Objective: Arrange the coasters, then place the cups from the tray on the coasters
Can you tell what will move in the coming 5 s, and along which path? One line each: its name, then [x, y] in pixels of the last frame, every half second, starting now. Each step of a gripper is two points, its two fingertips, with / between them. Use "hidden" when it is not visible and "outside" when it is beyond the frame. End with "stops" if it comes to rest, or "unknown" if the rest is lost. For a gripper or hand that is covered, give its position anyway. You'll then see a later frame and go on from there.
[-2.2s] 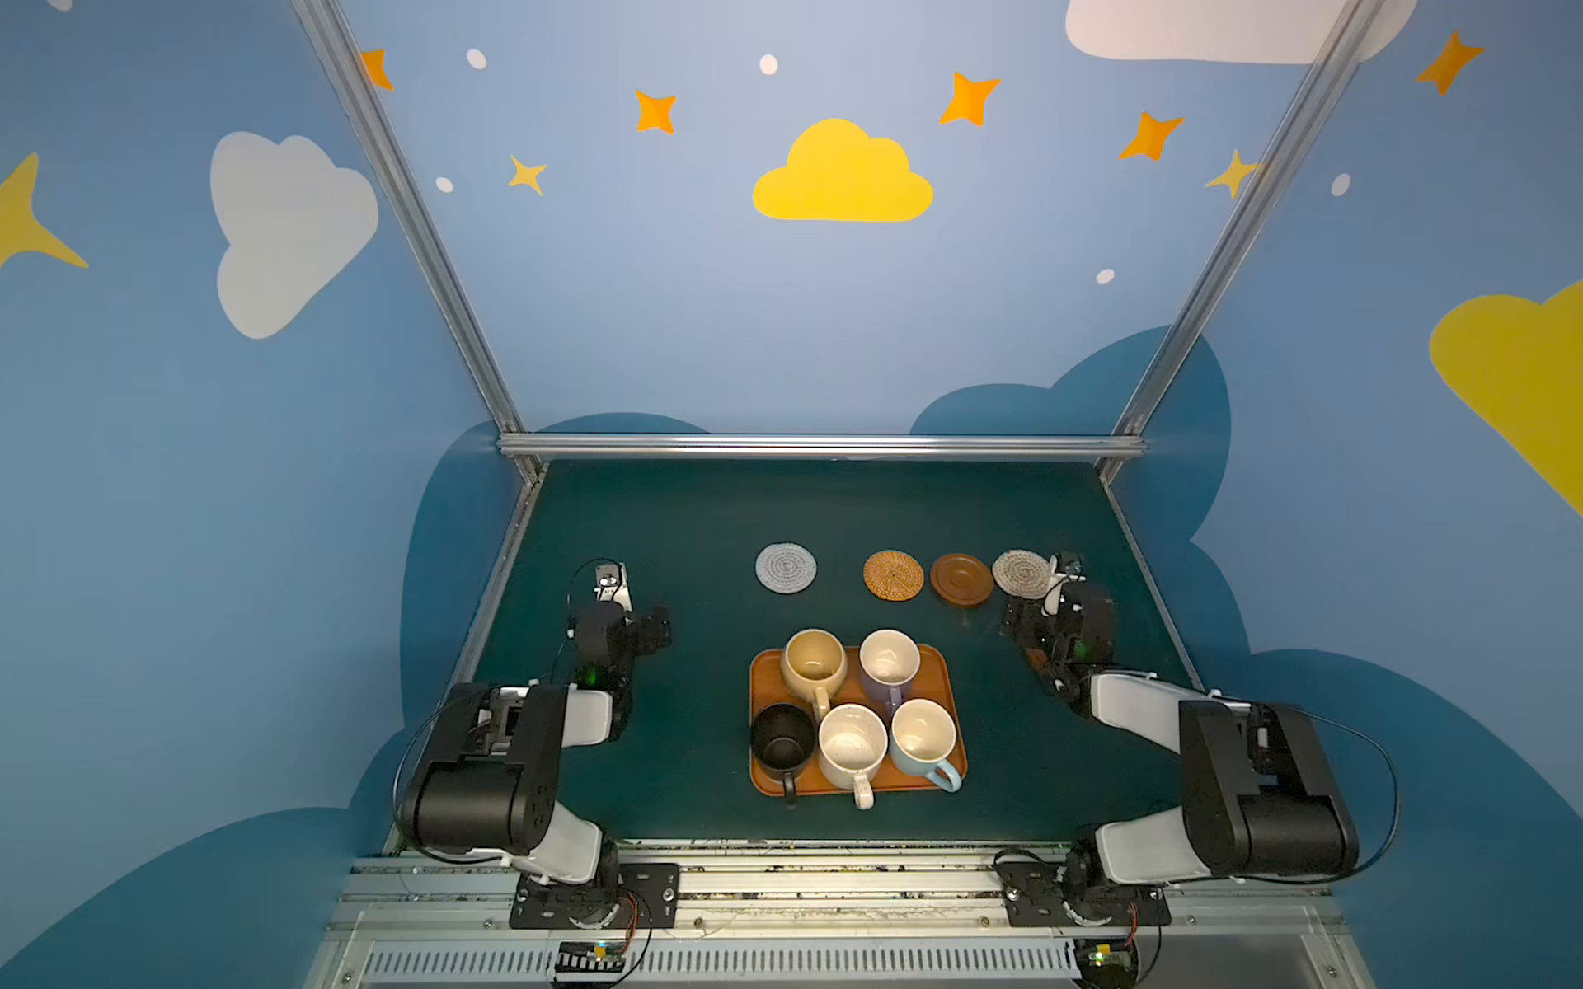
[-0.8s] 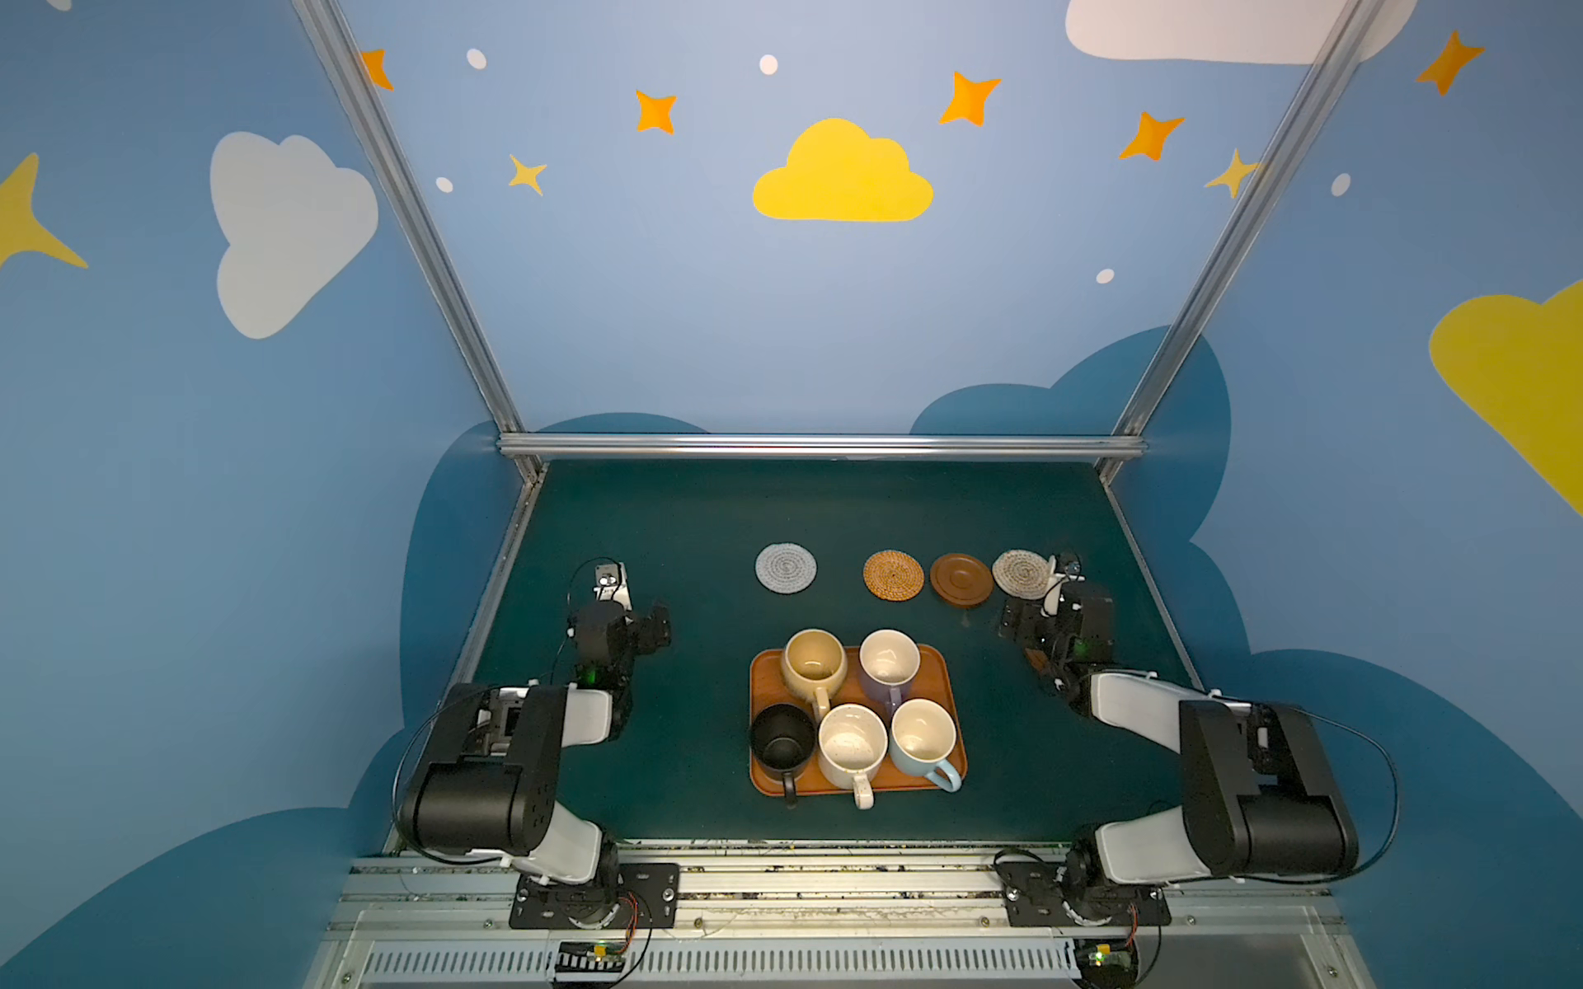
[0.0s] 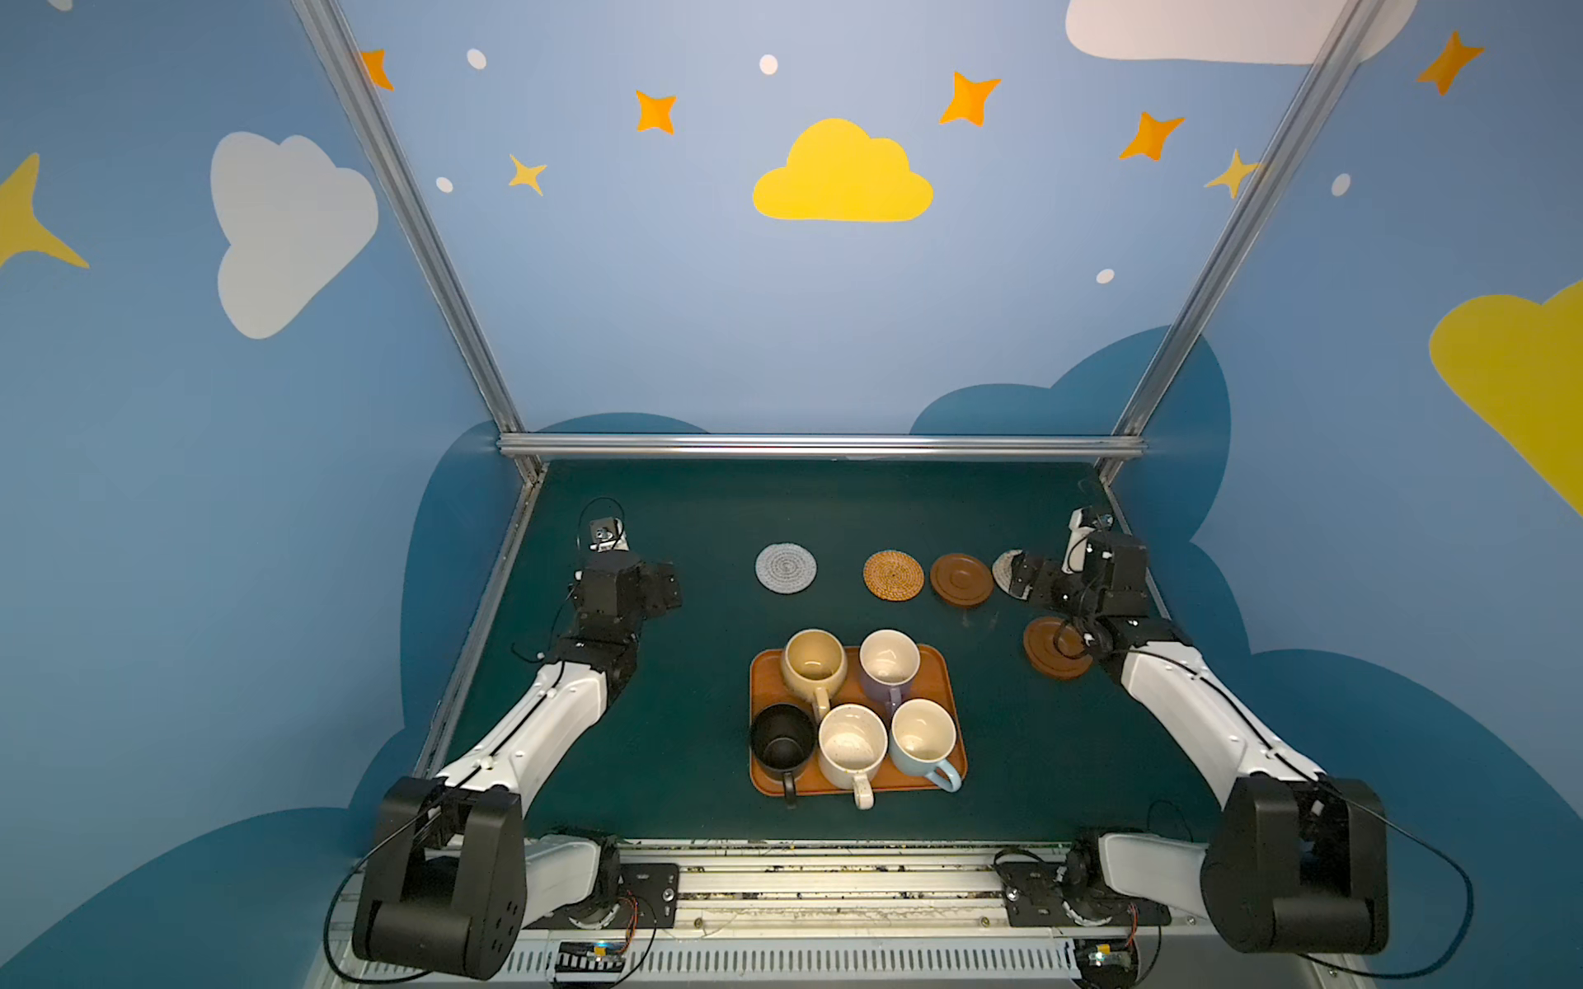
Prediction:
blue-gray woven coaster: [787, 569] [787, 569] [787, 569] [787, 569] [781, 573] [775, 578] [762, 585] [750, 588] [741, 591] stops
robot's left gripper: [603, 578]/[666, 565] [651, 566]/[706, 544] [710, 564]/[757, 550] [736, 560]/[775, 556] [752, 564]/[786, 567] [755, 564]/[784, 570] [727, 585]/[755, 589] [722, 588]/[751, 590] [706, 595]/[736, 596] [699, 587]/[738, 587] [725, 542]/[774, 540]
robot's right gripper: [1017, 560]/[1075, 575] [984, 554]/[1037, 565] [928, 545]/[977, 549] [887, 556]/[933, 557] [881, 561]/[927, 563] [880, 563]/[925, 565] [879, 564]/[923, 566] [877, 562]/[921, 564] [875, 560]/[920, 562] [873, 561]/[918, 562] [882, 558]/[931, 559]

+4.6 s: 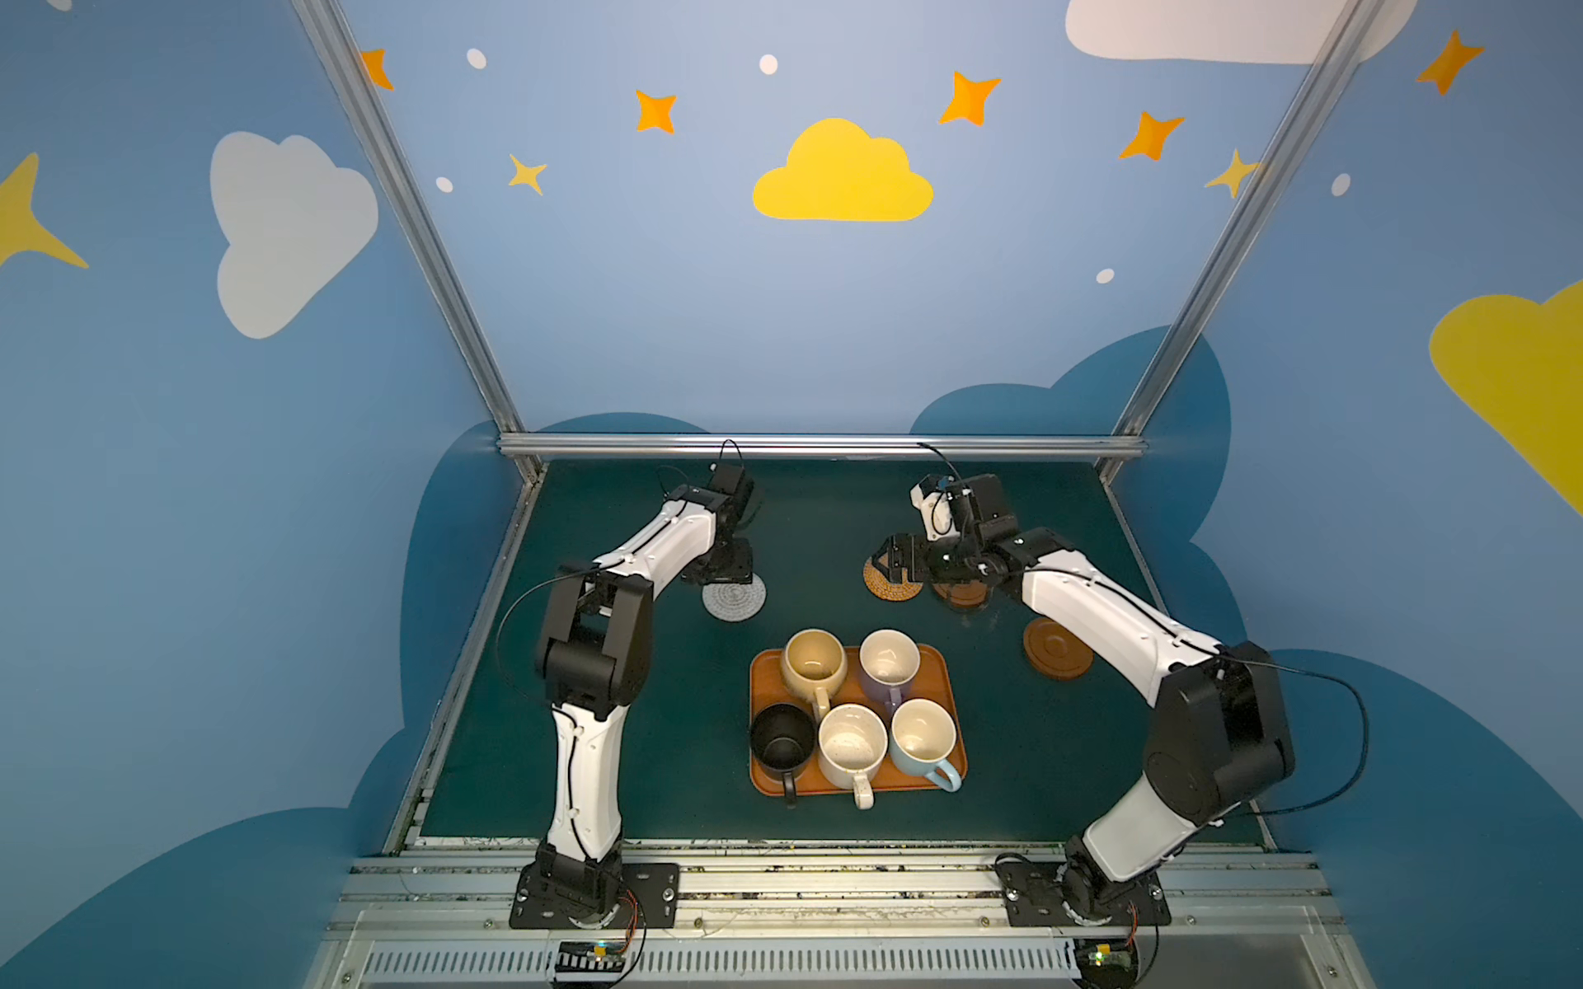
tan wicker coaster: [893, 576] [893, 576] [893, 576] [893, 576] [893, 576] [890, 576] [865, 576] [832, 584] [815, 588] [805, 588] [799, 588]
robot's left gripper: [699, 579]/[738, 578] [744, 542]/[795, 540] [806, 550]/[854, 547] [834, 554]/[875, 558] [844, 565]/[882, 575] [844, 563]/[879, 576] [822, 570]/[853, 580] [782, 584]/[811, 592] [769, 589]/[798, 595] stops
robot's right gripper: [874, 560]/[920, 561] [888, 558]/[938, 560] [914, 547]/[959, 554] [932, 561]/[976, 569] [935, 572]/[978, 580] [938, 574]/[981, 582] [939, 579]/[982, 588] [933, 580]/[975, 589] [886, 586]/[925, 590] stops

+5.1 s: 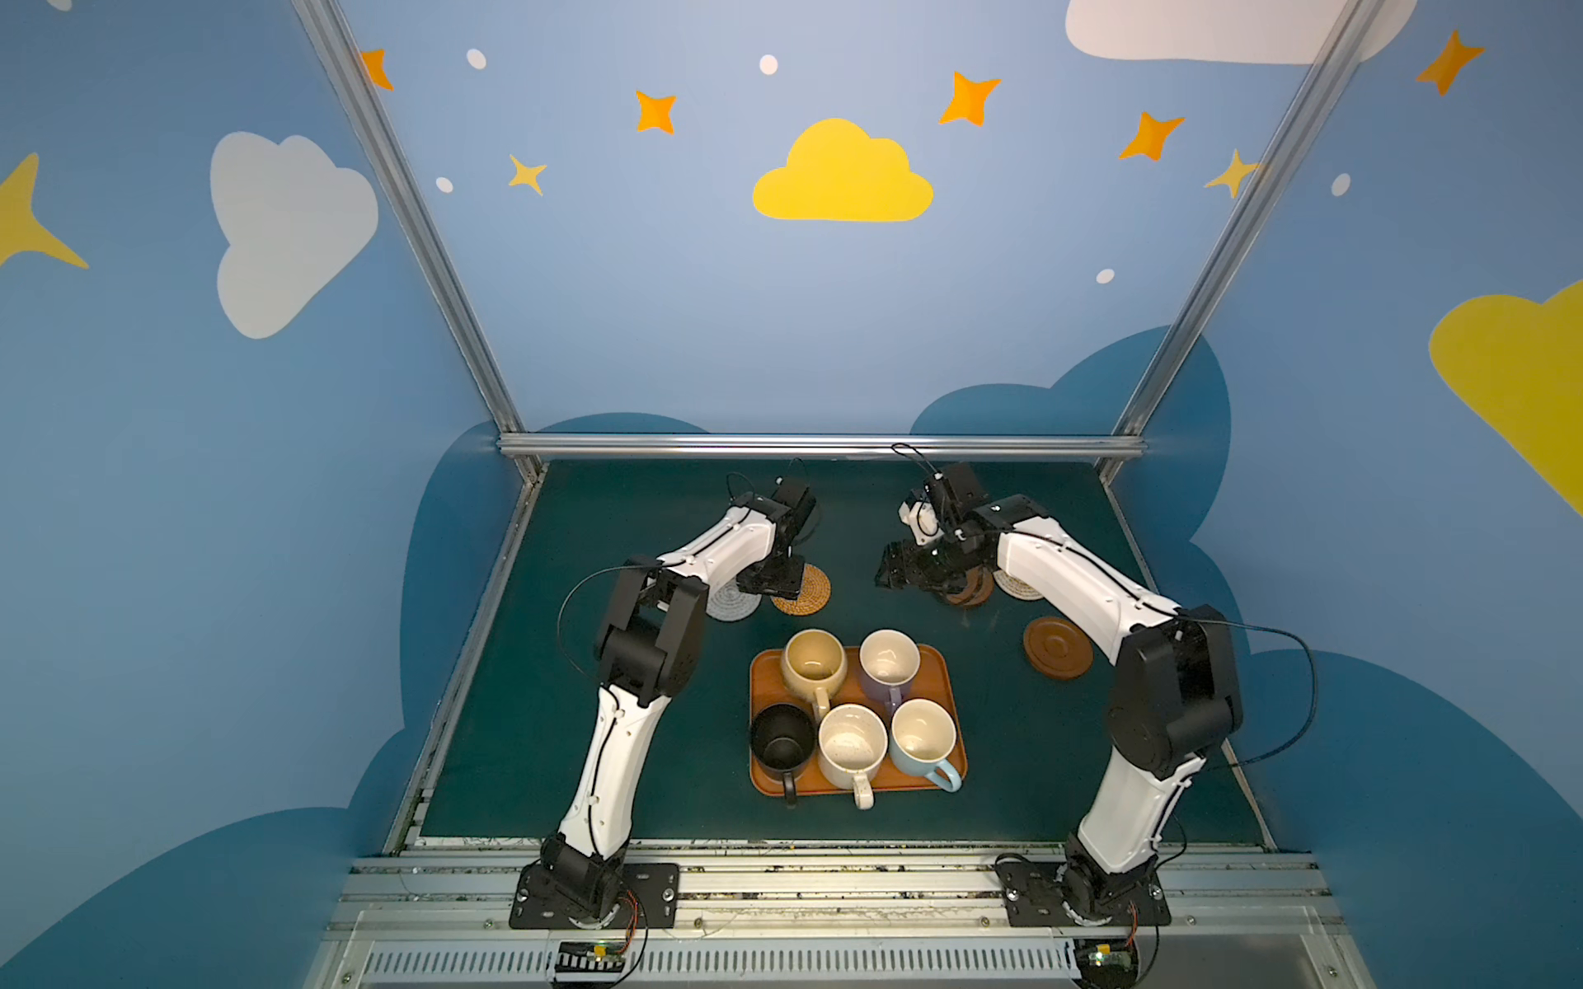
brown wooden coaster: [960, 579] [960, 579] [960, 579] [960, 579] [960, 579] [960, 579] [960, 579] [960, 579] [960, 579] [952, 581] [921, 588]
robot's left gripper: [757, 591]/[787, 595] [760, 573]/[791, 577] [755, 547]/[814, 548] [781, 536]/[836, 529] [795, 543]/[846, 531] [820, 555]/[870, 542] stops
robot's right gripper: [875, 583]/[913, 585] [876, 580]/[917, 583] [914, 556]/[963, 561] [954, 556]/[1002, 570] [957, 558]/[1005, 571] [962, 569]/[1003, 581] [962, 575]/[997, 586] [964, 584]/[995, 593] [959, 588]/[988, 597] [955, 585]/[983, 594] [923, 597]/[949, 602]

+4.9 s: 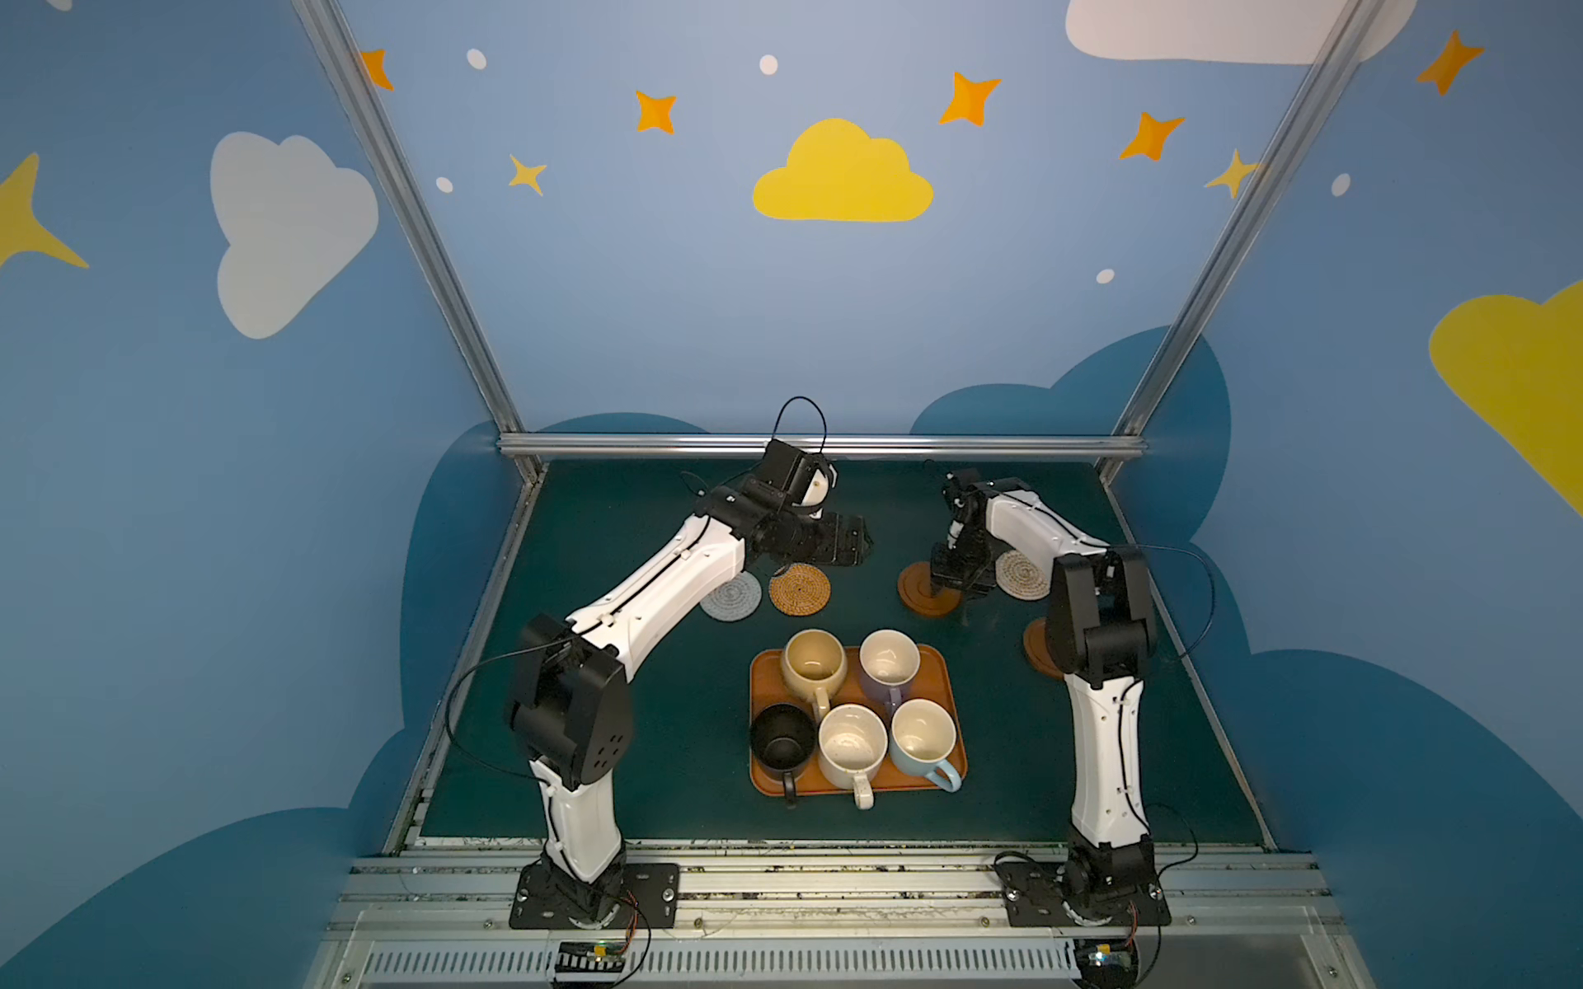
brown wooden coaster: [930, 588] [896, 587] [874, 586] stops
robot's left gripper: [814, 548]/[870, 548] [790, 571]/[843, 559] [792, 562]/[845, 549] [793, 561]/[845, 548] [793, 542]/[847, 530] [811, 541]/[868, 537] [840, 545]/[896, 542] [869, 528]/[923, 525] [877, 536]/[929, 532] [875, 552]/[926, 545] [882, 560]/[931, 551]
robot's right gripper: [931, 595]/[957, 601] [896, 594]/[921, 598] [877, 591]/[902, 595] [874, 588]/[908, 593] [891, 521]/[942, 531] [933, 555]/[987, 562] [993, 539]/[1046, 558] [1024, 540]/[1071, 565] [1022, 563]/[1063, 582] stops

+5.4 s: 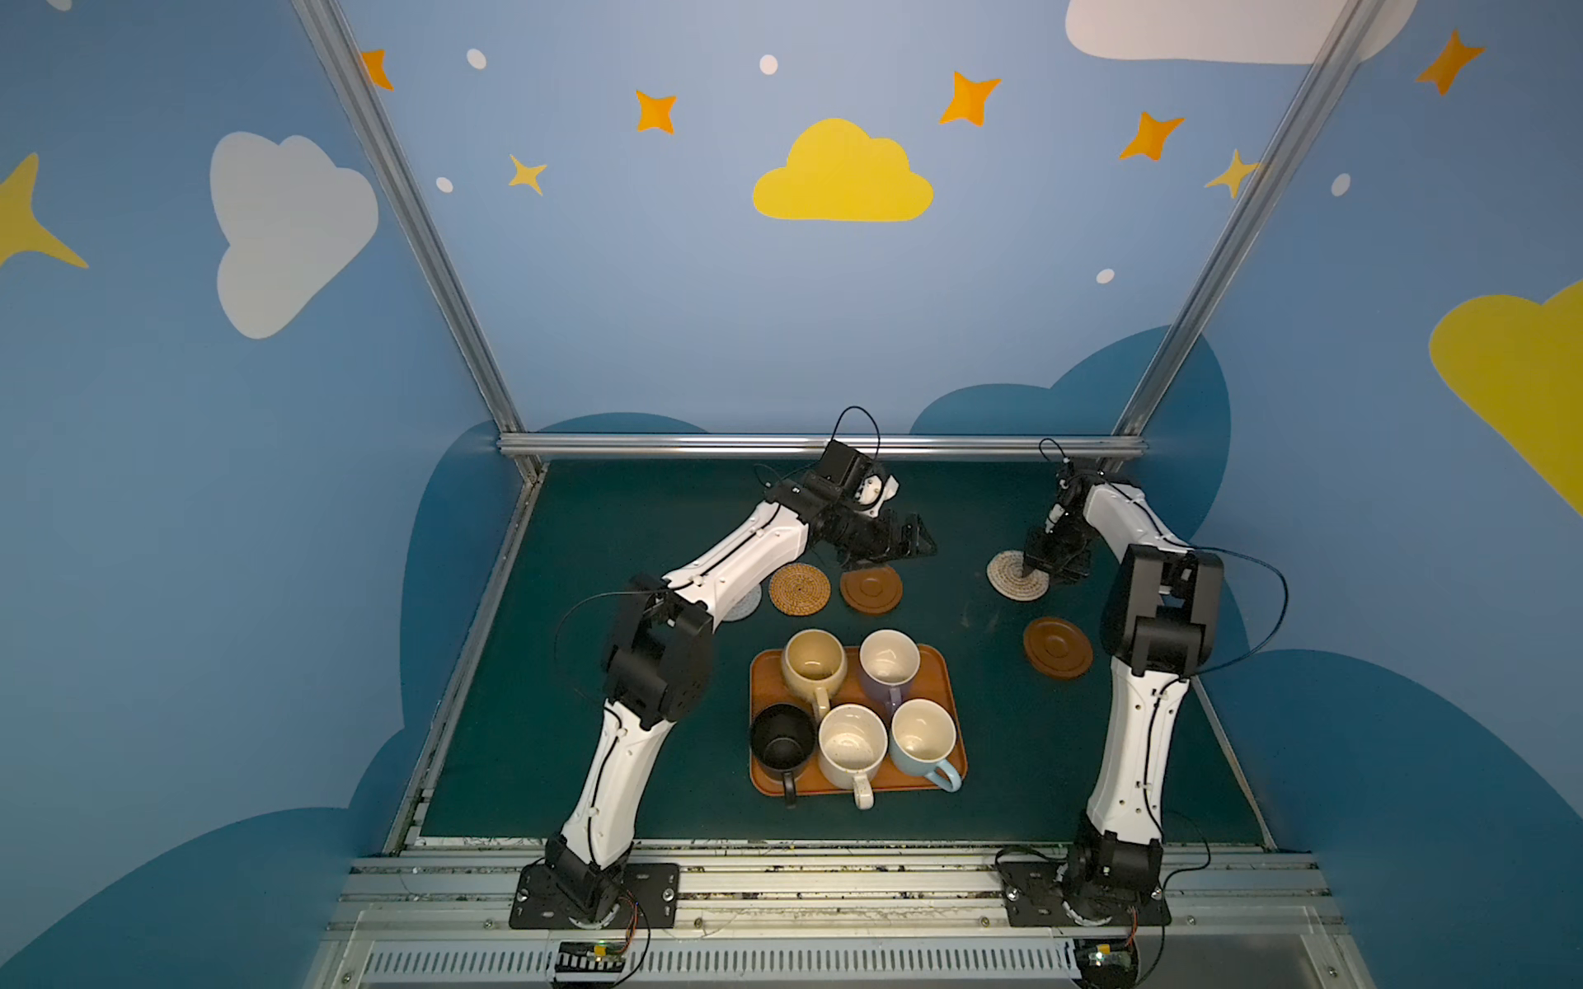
white speckled woven coaster: [1017, 576] [980, 580] [945, 588] stops
robot's left gripper: [887, 561]/[934, 550] [873, 571]/[920, 558] [867, 564]/[915, 552] [863, 565]/[912, 553] [857, 555]/[908, 546] [902, 556]/[955, 552] [916, 579]/[973, 580] stops
robot's right gripper: [1021, 575]/[1045, 583] [988, 577]/[1010, 583] [953, 588]/[975, 592] [944, 578]/[968, 582] [971, 541]/[1022, 554] [1034, 594]/[1088, 619] [1060, 619]/[1104, 649] [1064, 636]/[1097, 660] [1059, 648]/[1089, 667] [1060, 644]/[1084, 659] [1057, 642]/[1079, 655]

